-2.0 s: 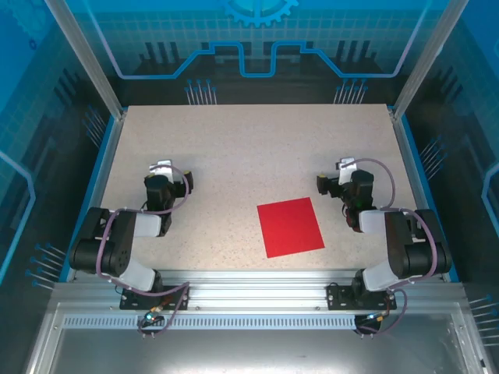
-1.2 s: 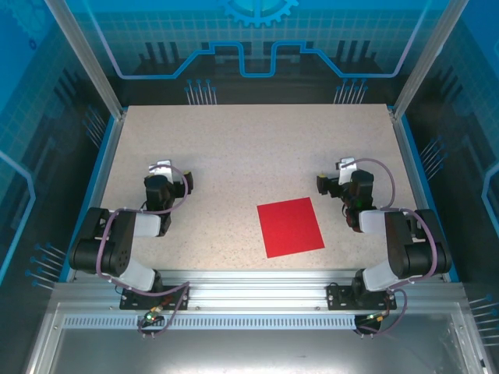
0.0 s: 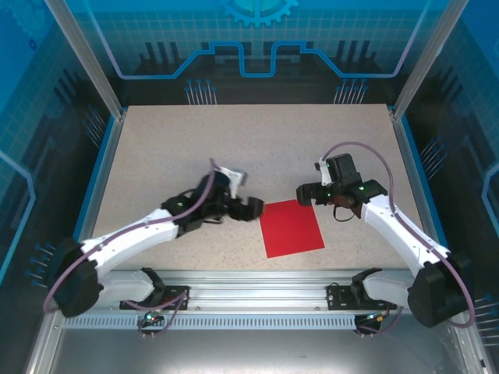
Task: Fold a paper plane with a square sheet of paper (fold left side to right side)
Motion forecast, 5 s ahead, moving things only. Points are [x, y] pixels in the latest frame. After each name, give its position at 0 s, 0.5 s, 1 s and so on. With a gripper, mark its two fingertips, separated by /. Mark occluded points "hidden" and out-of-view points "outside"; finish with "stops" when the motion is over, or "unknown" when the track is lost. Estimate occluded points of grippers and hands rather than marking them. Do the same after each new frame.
red square paper sheet: [291, 227] [291, 227] [291, 227] [291, 227] [290, 227] [288, 227] [284, 226] [292, 213] [291, 175] [285, 160] [280, 174]
robot's left gripper: [239, 199]/[261, 205] [270, 237]/[291, 242] [273, 238]/[295, 242] [274, 239]/[296, 242] [273, 240]/[295, 243] [274, 240]/[296, 243] [274, 240]/[296, 243] [253, 205]/[273, 203] [245, 186]/[258, 180] [257, 168]/[264, 163] [263, 170]/[263, 170]
robot's right gripper: [302, 194]/[328, 191] [303, 217]/[326, 216] [301, 222]/[324, 221] [296, 228]/[320, 227] [294, 230]/[317, 228] [293, 231]/[316, 228] [291, 231]/[302, 231] [298, 216]/[301, 216] [300, 178]/[301, 178] [298, 167]/[299, 167] [295, 173]/[297, 173]

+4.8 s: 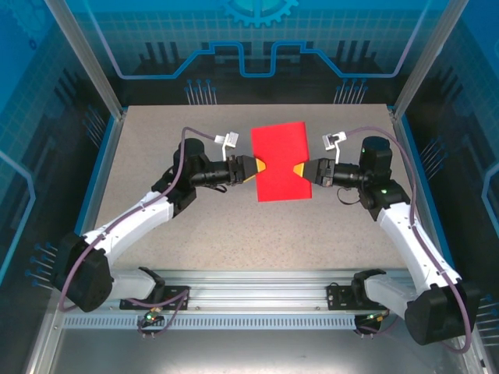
red square paper sheet: [281, 162] [278, 192] [271, 207] [269, 207] [272, 206] [274, 206] [275, 206] [276, 207] stops
robot's left gripper: [262, 169]/[265, 167] [256, 186]/[257, 186] [246, 215]/[246, 215] [248, 202]/[249, 202] [246, 202]/[251, 201] [260, 203]/[269, 200] [268, 203]/[274, 202] [268, 203]/[274, 202] [254, 202]/[265, 200] [259, 210]/[271, 209] [262, 211]/[274, 211]
robot's right gripper: [295, 169]/[296, 169] [301, 180]/[315, 183] [299, 201]/[313, 205] [279, 191]/[289, 194] [280, 196]/[290, 200] [278, 196]/[287, 200] [277, 185]/[284, 189] [274, 192]/[275, 192] [283, 194]/[283, 194] [287, 196]/[288, 197] [299, 189]/[308, 193]

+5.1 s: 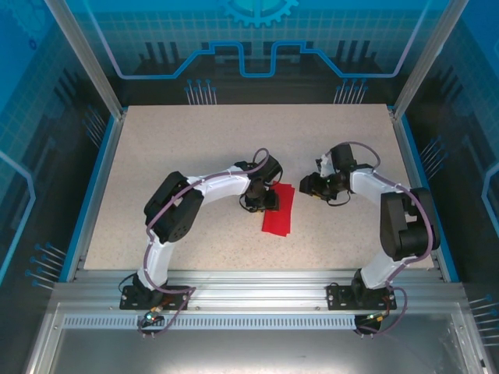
robot's left gripper: [262, 212]/[273, 211] [261, 211]/[273, 210] [261, 211]/[273, 210] [261, 211]/[273, 210] [261, 211]/[273, 210] [259, 209]/[272, 207] [268, 196]/[277, 193] [274, 206]/[280, 204] [268, 212]/[273, 211] stops
robot's right gripper: [300, 191]/[309, 194] [301, 196]/[310, 200] [300, 199]/[309, 202] [295, 202]/[299, 204] [286, 206]/[288, 207] [287, 208]/[289, 208] [287, 208]/[288, 208] [287, 208]/[288, 208] [287, 207]/[288, 208] [282, 197]/[283, 198] [277, 199]/[279, 199]

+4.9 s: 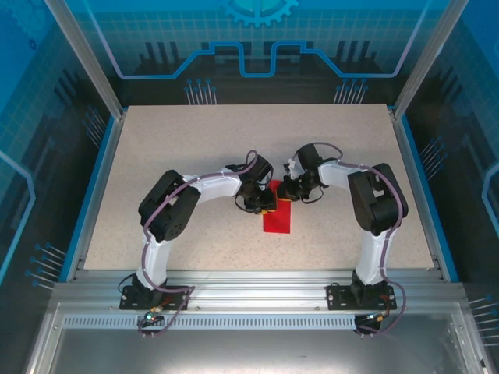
robot's left gripper: [268, 213]/[273, 212] [267, 214]/[272, 213] [266, 225]/[271, 224] [269, 235]/[275, 234] [267, 241]/[273, 241] [272, 217]/[278, 215] [275, 220]/[281, 219] [275, 220]/[280, 219] [274, 221]/[280, 219] [273, 220]/[280, 218] [272, 212]/[279, 210]
robot's right gripper: [277, 198]/[278, 199] [278, 199]/[279, 200] [278, 200]/[279, 200] [278, 200]/[279, 200] [278, 200]/[279, 200] [278, 200]/[279, 200] [277, 200]/[279, 200] [293, 185]/[300, 187] [292, 227]/[294, 227] [290, 231]/[292, 231] [290, 230]/[292, 231]

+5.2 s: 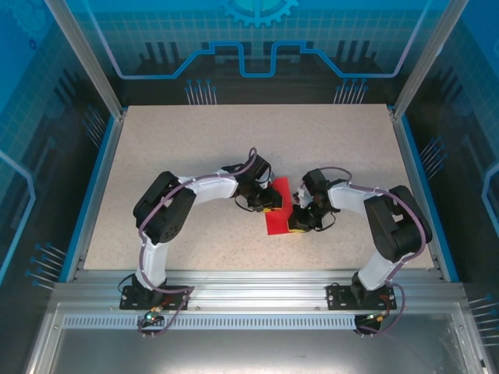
robot's left gripper: [273, 210]/[280, 208] [269, 208]/[276, 206] [268, 200]/[276, 197] [270, 193]/[278, 189] [264, 187]/[271, 185] [281, 191]/[287, 189] [277, 191]/[284, 189] [269, 183]/[276, 180] [263, 174]/[270, 172] [261, 181]/[269, 179] [259, 209]/[268, 207]
robot's right gripper: [290, 230]/[292, 231] [290, 231]/[292, 231] [290, 230]/[291, 230] [290, 230]/[291, 230] [290, 230]/[291, 230] [290, 230]/[291, 230] [290, 230]/[291, 230] [290, 230]/[291, 230] [289, 229]/[291, 229] [286, 204]/[298, 205] [287, 188]/[299, 191]

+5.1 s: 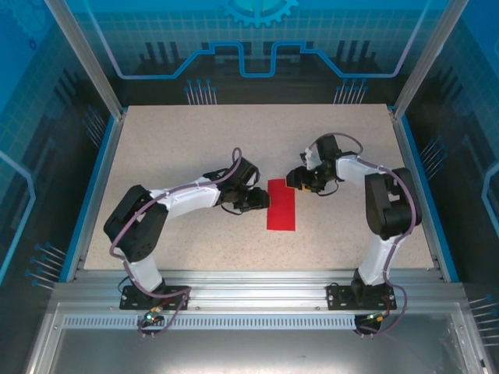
robot's left gripper: [258, 207]/[267, 206] [255, 205]/[264, 204] [258, 205]/[268, 205] [272, 218]/[285, 226] [282, 222]/[297, 232] [281, 217]/[295, 226] [286, 221]/[288, 222] [286, 222]/[287, 222] [280, 219]/[280, 219] [273, 213]/[274, 213] [271, 210]/[272, 211]
robot's right gripper: [287, 186]/[298, 189] [284, 184]/[292, 187] [285, 197]/[292, 200] [285, 200]/[289, 203] [285, 199]/[289, 203] [284, 199]/[288, 203] [284, 198]/[288, 202] [285, 195]/[293, 200] [305, 199]/[308, 202] [294, 226]/[294, 226] [293, 230]/[294, 231]

